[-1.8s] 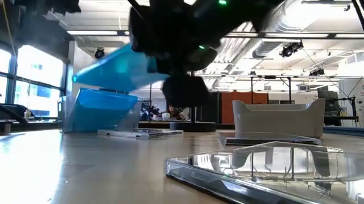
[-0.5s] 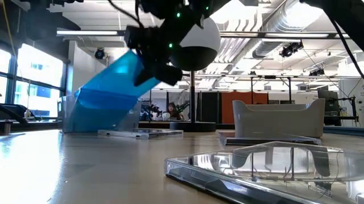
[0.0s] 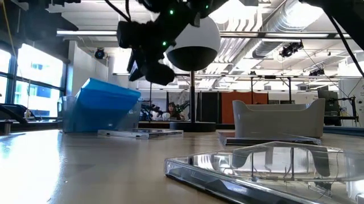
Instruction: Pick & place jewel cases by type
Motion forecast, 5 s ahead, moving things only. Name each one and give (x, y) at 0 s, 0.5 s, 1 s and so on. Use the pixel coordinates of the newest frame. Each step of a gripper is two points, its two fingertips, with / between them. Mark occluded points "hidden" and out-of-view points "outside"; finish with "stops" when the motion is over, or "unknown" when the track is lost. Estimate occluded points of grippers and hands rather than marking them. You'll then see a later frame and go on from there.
blue translucent disc case: hidden hidden hidden hidden hidden hidden hidden (308, 143) (307, 143) (296, 146) (273, 143)
clear CD jewel case: (273, 173) (273, 173) (273, 173) (273, 173) (273, 173) (262, 173) (233, 175) (210, 176) (208, 176) (179, 177) (181, 177)
clear jewel case with black tray: (268, 139) (268, 139) (268, 139) (268, 139) (268, 139) (263, 138) (250, 137) (239, 135) (239, 135) (239, 135) (222, 134)
robot's left gripper: (80, 25)/outside (79, 37)/(81, 14) (89, 42)/(91, 18) (90, 40)/(92, 15) (100, 39)/(103, 17) (111, 28)/(114, 5) (112, 26)/(115, 3) (114, 27)/(118, 6) (115, 29)/(118, 10) stops
robot's right gripper: (132, 77)/(130, 68) (181, 51)/(173, 41) (296, 52)/(279, 50) outside outside outside (329, 148)/(302, 141) (253, 111)/(236, 106) (336, 130)/(314, 124) (315, 149)/(292, 141) (258, 133)/(242, 124)

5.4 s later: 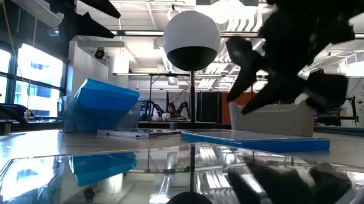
blue translucent disc case: (255, 140) (255, 140) (255, 140) (253, 140) (251, 140) (249, 139) (254, 133) (266, 119) (281, 108) (279, 97) (211, 77)
robot's left gripper: (117, 30)/(122, 12) (137, 44)/(141, 26) (178, 92)/(186, 75) (191, 114)/(203, 110) (195, 127)/(208, 121) (193, 135)/(208, 127) (195, 136)/(211, 126) (202, 132)/(218, 112) (206, 129)/(222, 108) (217, 88)/(226, 59) outside
robot's right gripper: (241, 111)/(227, 100) (275, 92)/(257, 87) (324, 124)/(296, 113) (312, 136)/(289, 123) (298, 140)/(278, 125) (307, 135)/(280, 113) (302, 156)/(278, 130) (285, 141)/(268, 115) (293, 118)/(284, 103) (289, 108)/(287, 105) (238, 82)/(237, 79)

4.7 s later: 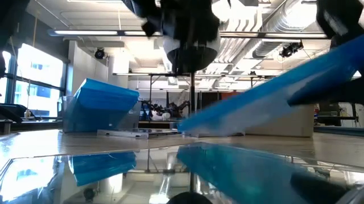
blue translucent disc case: (276, 94) (168, 65) (144, 78) (121, 90) (105, 100) (104, 104) stops
white plastic bin: (272, 120) (272, 120) (272, 120) (272, 120) (272, 120) (272, 120) (272, 120) (272, 120) (272, 120) (272, 120) (286, 115)
robot's left gripper: (219, 43)/(224, 13) outside outside outside outside outside outside outside (126, 36)/(126, 16) (138, 73)/(141, 58) (137, 76)/(138, 59)
robot's right gripper: (287, 101)/(284, 95) (192, 70)/(191, 67) (142, 54)/(142, 51) (134, 78)/(132, 74) (126, 75)/(124, 68) (133, 74)/(130, 65) (177, 43)/(173, 38) (219, 56)/(215, 54) (209, 84)/(207, 82) (201, 114)/(201, 111) (202, 132)/(203, 128)

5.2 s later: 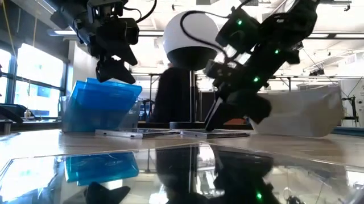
clear jewel case with black tray: (213, 134) (214, 134) (222, 135) (235, 137) (244, 138) (247, 139) stops
white plastic bin: (296, 113) (305, 119) stops
robot's left gripper: (138, 76)/(139, 59) (141, 72)/(142, 55) (147, 64)/(148, 45) (149, 66)/(152, 48) (165, 70)/(169, 49) (195, 91)/(206, 76) (212, 115)/(225, 105) (211, 114)/(224, 107) (217, 130)/(230, 121) (217, 132)/(232, 120) (220, 131)/(234, 118)
robot's right gripper: (206, 128)/(204, 123) (214, 109)/(213, 106) (224, 135)/(220, 131) (249, 143)/(238, 137) (259, 134)/(248, 125) (256, 127)/(245, 118) (294, 118)/(280, 107) (291, 131)/(277, 120) (290, 140)/(275, 128) (281, 144)/(270, 129) (291, 154)/(275, 139)

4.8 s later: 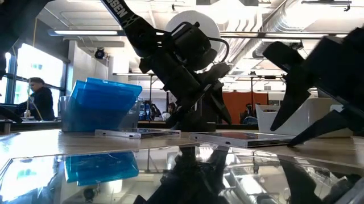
clear jewel case with black tray: (247, 139) (249, 140) (249, 140) (250, 136) (249, 130) (248, 121) (254, 126) (257, 126) (256, 129) (264, 129) (264, 131)
clear CD jewel case: (138, 133) (138, 133) (138, 133) (138, 133) (138, 133) (138, 133) (139, 134) (138, 134) (134, 134) (130, 135) (130, 135)
robot's left gripper: (218, 132)/(233, 119) (222, 131)/(237, 116) (225, 129)/(240, 112) (224, 130)/(239, 113) (224, 130)/(239, 111) (223, 130)/(239, 112) (227, 127)/(242, 108) (227, 130)/(244, 107) (213, 133)/(229, 107) (209, 138)/(226, 111) (209, 138)/(226, 112)
robot's right gripper: (293, 155)/(277, 140) (286, 156)/(270, 142) (280, 147)/(267, 133) (281, 128)/(269, 114) (287, 116)/(275, 103) (276, 95)/(265, 81) (285, 113)/(271, 100) (284, 124)/(266, 109) (285, 121)/(260, 104) (312, 124)/(279, 107) (313, 130)/(279, 114)

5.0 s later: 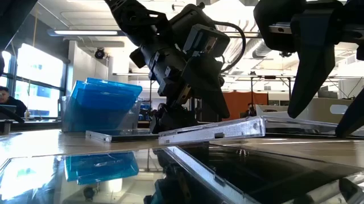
clear jewel case with black tray: (264, 131) (260, 131) (250, 122) (251, 136) (252, 150) (253, 162) stops
clear CD jewel case: (130, 135) (130, 135) (134, 135) (138, 136) (142, 136) (144, 136) stops
robot's left gripper: (209, 138)/(226, 112) (208, 139)/(226, 113) (197, 131)/(210, 95) (201, 130)/(210, 97) (199, 134)/(209, 103) (197, 94)/(203, 68) (153, 70)/(145, 47) (149, 35)/(123, 4) (150, 74)/(115, 76) (156, 58)/(133, 66) (158, 92)/(129, 111)
robot's right gripper: (313, 130)/(279, 114) (324, 130)/(285, 114) (335, 110)/(283, 88) (308, 91)/(258, 80) (331, 100)/(290, 79) (347, 63)/(310, 44) (345, 46)/(307, 44) (352, 115)/(330, 117) (354, 78)/(329, 90) (302, 15)/(297, 29) (319, 76)/(317, 94)

